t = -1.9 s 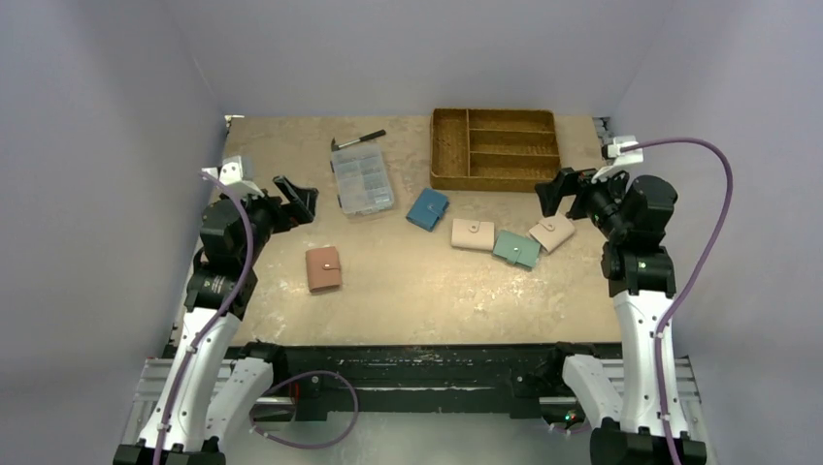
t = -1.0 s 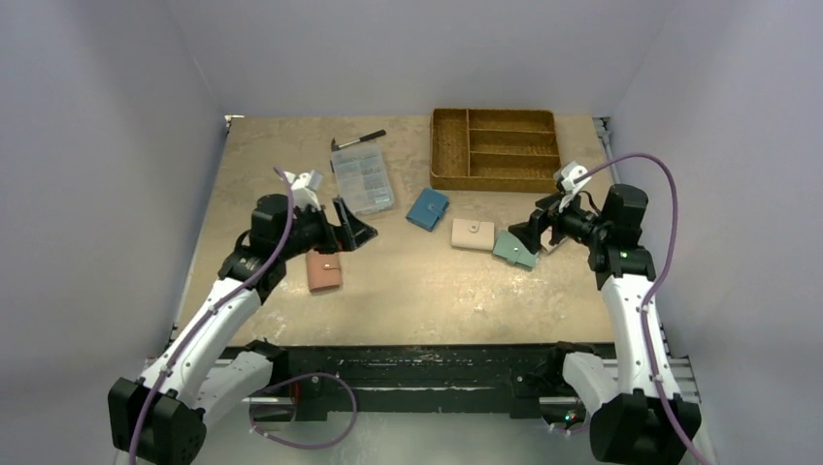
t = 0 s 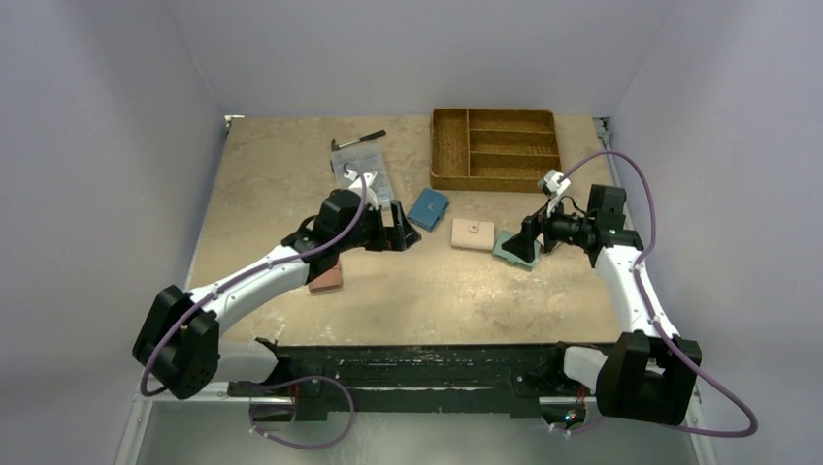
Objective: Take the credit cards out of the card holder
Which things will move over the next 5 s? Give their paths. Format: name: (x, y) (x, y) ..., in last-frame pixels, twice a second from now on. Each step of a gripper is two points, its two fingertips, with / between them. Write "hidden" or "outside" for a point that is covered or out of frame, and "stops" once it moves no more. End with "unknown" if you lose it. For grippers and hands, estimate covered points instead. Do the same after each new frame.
blue card holder: (428, 208) (428, 208) (428, 208) (428, 208) (429, 209) (422, 239) (428, 285) (440, 296) stops
left gripper: (420, 238)/(397, 200) (431, 216)/(432, 180) (437, 210)/(441, 178) (431, 207)/(431, 173) (426, 208)/(423, 181) (411, 239)/(407, 225) (417, 288)/(412, 279) (430, 299)/(425, 292) (439, 292)/(414, 260) (440, 294)/(412, 261) (433, 298)/(403, 265)
right gripper: (530, 263)/(503, 244) (530, 263)/(503, 244) (530, 263)/(503, 244) (530, 263)/(503, 244) (530, 263)/(503, 244) (531, 267)/(503, 248) (512, 293)/(477, 286) (499, 305)/(465, 304) (493, 305)/(461, 302) stops

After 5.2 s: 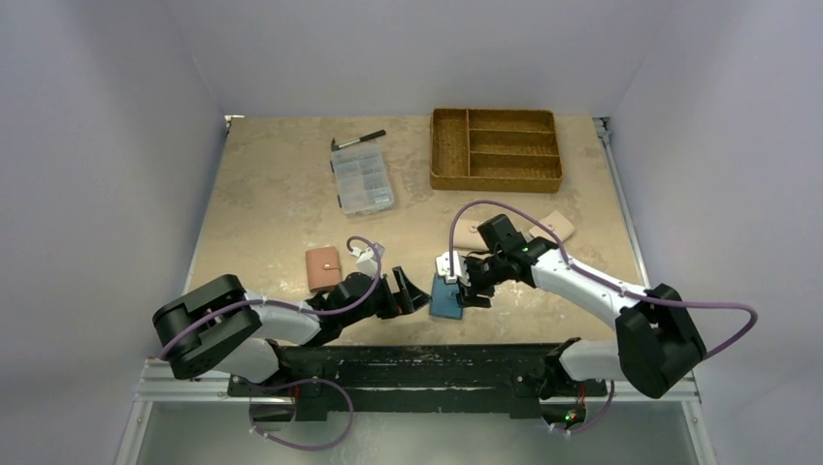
left gripper: (430, 299)/(399, 267) (431, 299)/(404, 268) (431, 299)/(404, 268) (432, 299)/(405, 268) (432, 301)/(408, 276) (431, 301)/(421, 293) (424, 298)/(416, 289) (419, 290)/(395, 260) (421, 295)/(402, 262) (416, 301)/(397, 269) (416, 303)/(395, 271)
right gripper: (490, 304)/(458, 302) (480, 303)/(451, 301) (474, 300)/(447, 297) (466, 296)/(444, 290) (458, 295)/(447, 290) (462, 299)/(453, 296) (474, 296)/(465, 292) (493, 298)/(478, 296) (495, 300)/(467, 303) (488, 297)/(457, 303) (489, 300)/(460, 307)

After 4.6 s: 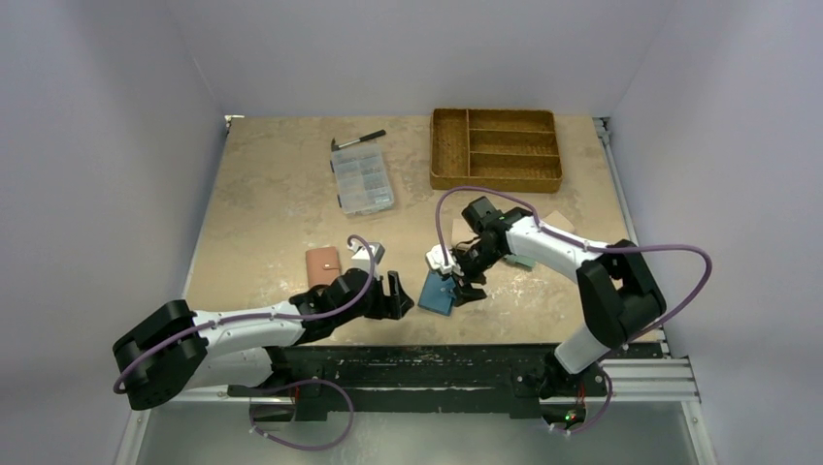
left gripper: (414, 303)/(393, 271) (416, 303)/(396, 271) (423, 309)/(407, 279) (429, 306)/(415, 282) (436, 300)/(420, 283) (443, 294)/(425, 283) (449, 290)/(430, 284) (452, 289)/(435, 287) (456, 288)/(440, 290) (442, 286)/(434, 282) (423, 287)/(418, 275)
right gripper: (485, 295)/(455, 303) (491, 302)/(462, 308) (492, 306)/(467, 312) (488, 306)/(469, 311) (484, 300)/(468, 301) (481, 294)/(467, 292) (478, 290)/(466, 285) (477, 288)/(465, 283) stops

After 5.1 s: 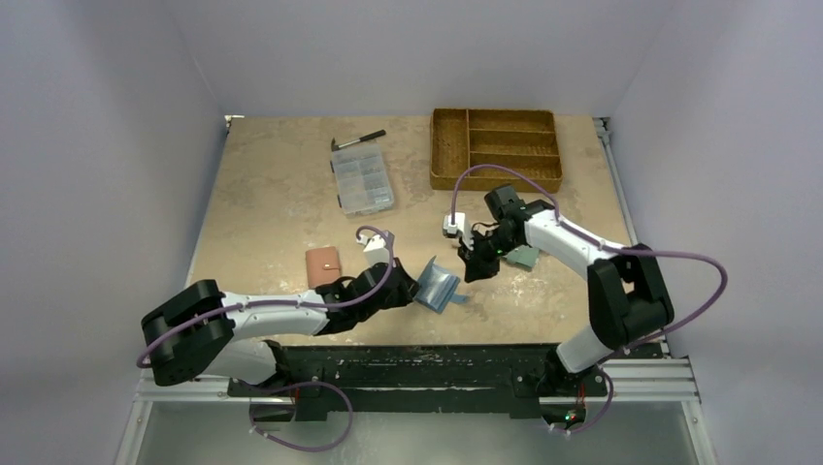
blue card holder: (437, 285) (428, 281) (419, 284) (421, 286) stops
left gripper: (419, 289)/(413, 276) (410, 283)/(405, 271) (403, 284)/(399, 272) (403, 287)/(397, 267) (412, 293)/(402, 261) (430, 303)/(421, 275) (438, 300)/(430, 273) (443, 292)/(430, 272) (443, 287)/(423, 272) (436, 288)/(418, 274) (424, 295)/(414, 284)
right gripper: (475, 277)/(465, 280) (463, 287)/(454, 289) (454, 293)/(445, 294) (456, 286)/(447, 286) (453, 280)/(443, 281) (438, 273)/(429, 273) (417, 267)/(408, 264) (409, 267)/(400, 262) (413, 264)/(404, 260) (433, 268)/(421, 266) (468, 288)/(446, 289)

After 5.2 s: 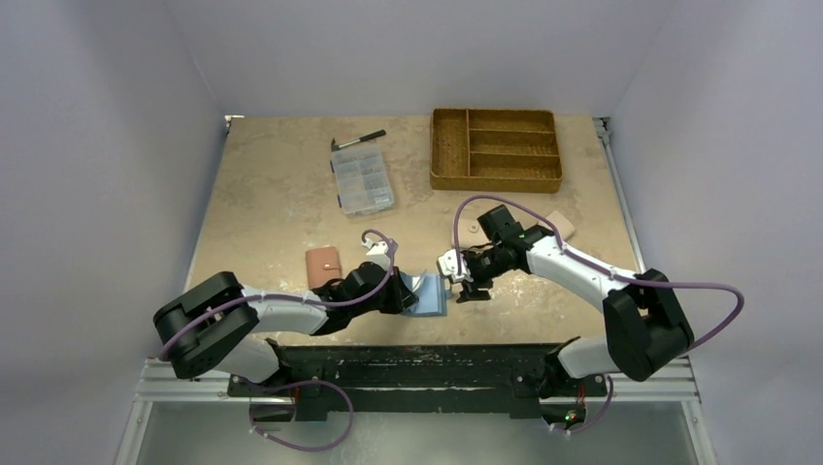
left gripper: (418, 299)/(411, 289) (426, 302)/(418, 292) (421, 298)/(415, 287) (421, 296)/(415, 282) (421, 294)/(414, 277) (421, 292)/(413, 272) (421, 290)/(412, 268) (421, 288)/(411, 263) (422, 286)/(410, 258) (422, 283)/(409, 254) (420, 283)/(407, 252)
right gripper: (485, 298)/(458, 301) (469, 304)/(457, 308) (462, 302)/(450, 304) (461, 301)/(450, 302) (461, 299)/(449, 300) (460, 298)/(449, 298) stops

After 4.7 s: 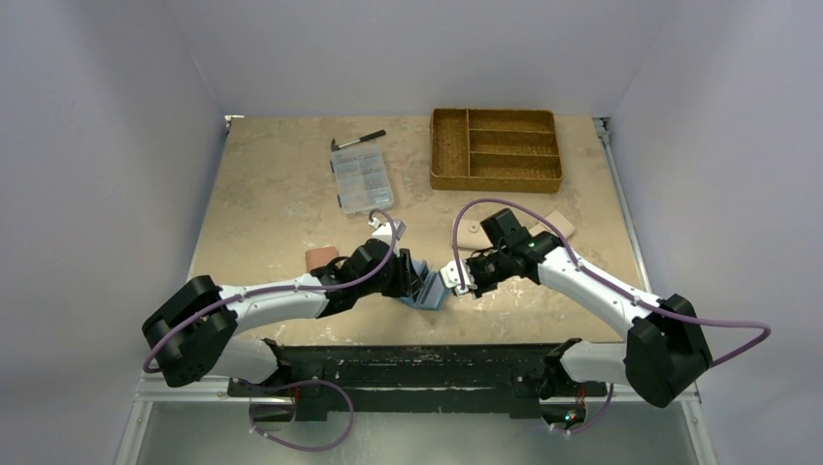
left gripper: (422, 283)/(409, 252) (420, 284)/(406, 252) (417, 285)/(403, 253) (415, 286)/(400, 254) (413, 288)/(396, 254) (417, 285)/(394, 253) (419, 284)/(393, 252) (427, 286)/(403, 253) (437, 289)/(421, 255) (437, 291)/(424, 257) (437, 294)/(428, 259)

